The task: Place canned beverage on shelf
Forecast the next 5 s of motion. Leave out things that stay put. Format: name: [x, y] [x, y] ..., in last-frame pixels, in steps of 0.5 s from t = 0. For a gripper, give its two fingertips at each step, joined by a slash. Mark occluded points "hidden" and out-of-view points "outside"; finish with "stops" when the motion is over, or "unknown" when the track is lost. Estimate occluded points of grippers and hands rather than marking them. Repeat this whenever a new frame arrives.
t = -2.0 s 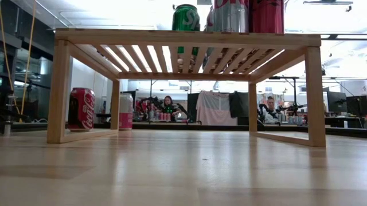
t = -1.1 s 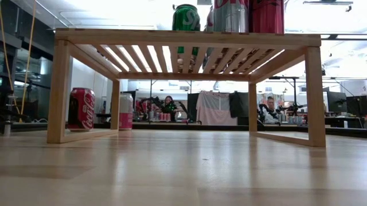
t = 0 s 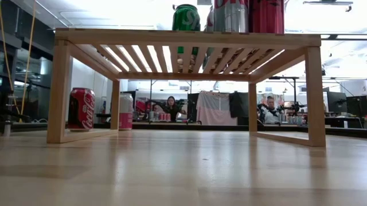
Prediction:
green Sprite can: hidden hidden hidden hidden hidden [158, 1] [161, 3] [162, 4] [167, 5] [173, 5] [185, 6]
robot's left gripper: outside outside outside outside outside outside outside outside [169, 2]/outside outside outside

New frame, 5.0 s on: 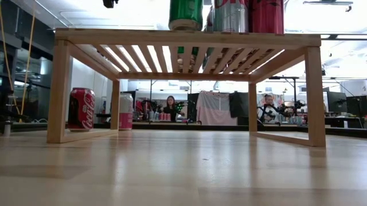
robot's left gripper: outside outside outside outside outside outside outside outside outside outside [83, 54]/[104, 48]
robot's right gripper: outside outside/[196, 3] outside/[195, 5] outside/[195, 4] outside/[196, 5] outside/[198, 7] outside outside outside outside outside

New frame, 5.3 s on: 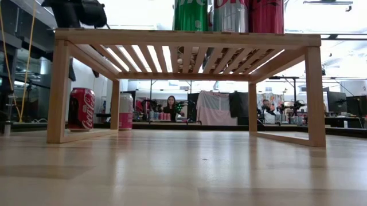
red Coca-Cola can: [81, 109] [81, 109] [81, 109] [90, 86] [120, 33] [144, 4] hidden hidden hidden hidden hidden
robot's left gripper: [74, 75]/[96, 72] [72, 93]/[95, 90] [72, 96]/[94, 94] [75, 93]/[90, 92] [101, 21]/[113, 12] outside outside outside outside outside outside
robot's right gripper: outside outside/[251, 2] outside/[251, 2] outside/[251, 2] outside outside outside outside outside outside outside

